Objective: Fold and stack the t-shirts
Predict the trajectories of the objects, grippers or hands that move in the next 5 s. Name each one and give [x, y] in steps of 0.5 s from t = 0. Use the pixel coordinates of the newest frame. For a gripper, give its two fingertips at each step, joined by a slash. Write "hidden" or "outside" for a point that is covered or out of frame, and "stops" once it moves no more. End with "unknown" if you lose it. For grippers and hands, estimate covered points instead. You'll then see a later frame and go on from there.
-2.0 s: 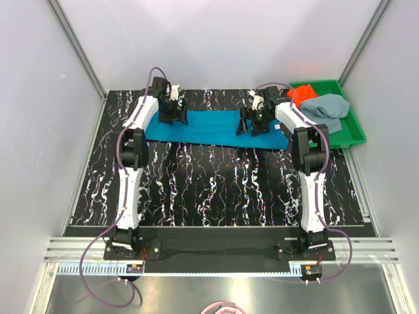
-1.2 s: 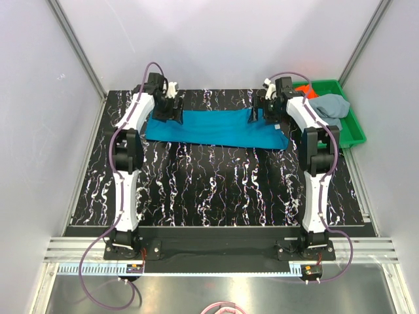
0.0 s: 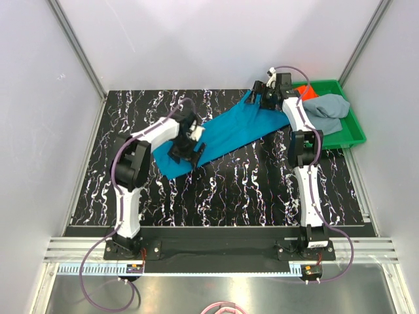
teal t-shirt: [221, 135] [221, 135] [221, 135] [221, 135] [221, 136] [222, 139] [223, 145] [224, 149] stops
robot's left gripper: [179, 163]/[195, 169] [171, 137]/[188, 144] [149, 143]/[164, 144] [151, 145]/[164, 145] [161, 154]/[161, 154] [169, 167]/[169, 167] [181, 181]/[181, 181] [190, 190]/[190, 190] [198, 194]/[198, 194] [202, 186]/[202, 186] [204, 181]/[204, 181]
robot's right gripper: [245, 103]/[258, 107] [255, 100]/[269, 106] [271, 114]/[285, 124] [272, 120]/[286, 128] [276, 121]/[277, 121] [273, 105]/[273, 105] [262, 106]/[262, 106] [255, 102]/[255, 102] [251, 100]/[252, 100] [258, 109]/[274, 111] [232, 165]/[237, 154]

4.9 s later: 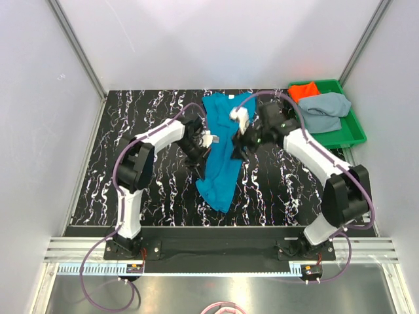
teal t-shirt: [226, 150] [225, 150] [225, 150] [225, 150] [225, 150] [225, 150] [225, 149] [225, 148] [226, 146] [226, 145] [226, 140]
robot's left gripper: [204, 180]/[204, 180] [198, 192]/[198, 192] [197, 194]/[197, 194] [196, 194]/[196, 194] [196, 195]/[196, 195] [196, 194]/[196, 194] [198, 191]/[198, 191] [186, 203]/[196, 205] [196, 208]/[203, 207] [206, 207]/[206, 207] [201, 185]/[201, 185]
robot's right gripper: [232, 157]/[239, 146] [233, 193]/[234, 179] [223, 211]/[222, 198] [226, 218]/[225, 206] [220, 214]/[220, 207] [228, 206]/[228, 206] [231, 192]/[231, 192] [233, 186]/[233, 186] [234, 183]/[234, 183] [236, 182]/[236, 182] [240, 169]/[240, 169]

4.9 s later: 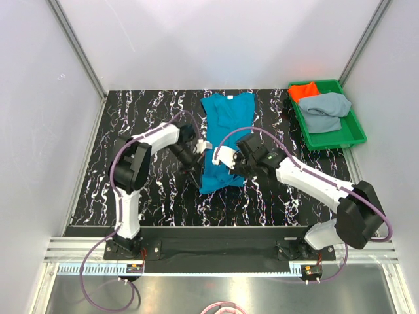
teal t-shirt: [226, 141] [226, 135] [226, 130] [226, 128] [225, 125] [225, 124] [225, 124] [224, 126] [220, 131] [219, 138] [219, 139]
robot's left gripper: [201, 188]/[201, 188] [205, 165]/[205, 165] [205, 146]/[205, 146] [206, 135]/[206, 135] [203, 122]/[209, 124] [189, 115]/[205, 119] [192, 141]/[205, 140] [199, 147]/[201, 146] [199, 158]/[199, 158] [204, 166]/[204, 166] [203, 166]/[203, 166]
robot's right gripper: [240, 171]/[240, 171] [240, 151]/[240, 151] [242, 132]/[242, 132] [239, 128]/[239, 128] [241, 119]/[241, 119] [239, 121]/[250, 106] [219, 125]/[232, 114] [219, 130]/[232, 121] [220, 142]/[231, 134] [213, 155]/[221, 152] [213, 164]/[220, 162]

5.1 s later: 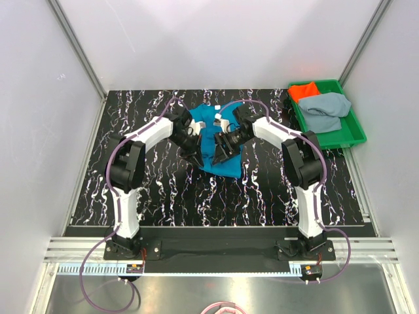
robot's left gripper: [203, 167]/[203, 167] [203, 167]/[203, 167] [203, 167]/[203, 167] [200, 167]/[204, 166] [195, 170]/[207, 167] [200, 176]/[206, 174] [201, 178]/[207, 176] [201, 178]/[207, 177] [201, 178]/[206, 176] [203, 172]/[203, 172] [200, 160]/[200, 160]
robot's right gripper: [213, 164]/[221, 162] [215, 156]/[225, 151] [211, 128]/[223, 121] [231, 145]/[244, 138] [232, 164]/[244, 160] [234, 176]/[245, 174] [236, 178]/[244, 176] [237, 172]/[244, 170] [240, 174]/[242, 174] [242, 165]/[242, 165] [246, 157]/[246, 157]

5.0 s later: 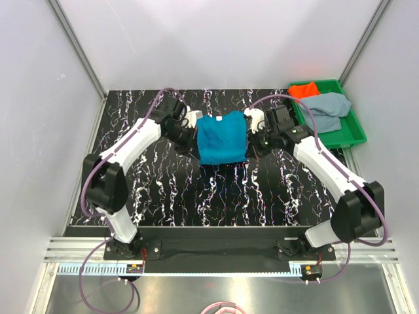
teal t-shirt: [222, 139] [223, 140] [223, 133] [222, 131] [222, 131] [222, 131] [225, 132] [199, 128] [163, 123] [139, 122] [119, 122]
robot's left gripper: [200, 159]/[200, 159] [200, 140]/[200, 140] [199, 123]/[199, 123] [184, 123]/[201, 127] [186, 121]/[203, 120] [189, 140]/[202, 134] [203, 134]/[207, 132] [192, 131]/[192, 131] [144, 120]/[144, 120] [115, 116]/[115, 116] [98, 117]/[98, 117]
robot's right gripper: [246, 156]/[246, 156] [243, 135]/[243, 135] [241, 110]/[241, 110] [233, 115]/[245, 110] [232, 105]/[246, 100] [233, 122]/[247, 117] [236, 129]/[249, 124] [238, 134]/[252, 129] [239, 131]/[254, 125] [241, 130]/[256, 125] [243, 129]/[257, 124]

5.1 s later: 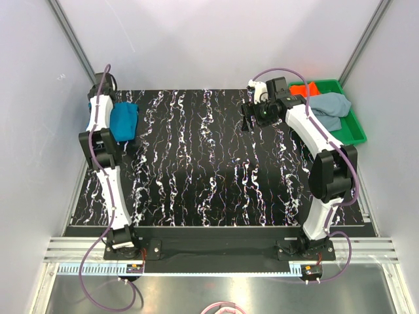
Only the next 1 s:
robot's left gripper: [93, 116]/[93, 116] [83, 106]/[101, 114] [113, 91]/[136, 91]
robot's right gripper: [243, 130]/[257, 124] [243, 131]/[258, 126] [251, 117]/[270, 111]

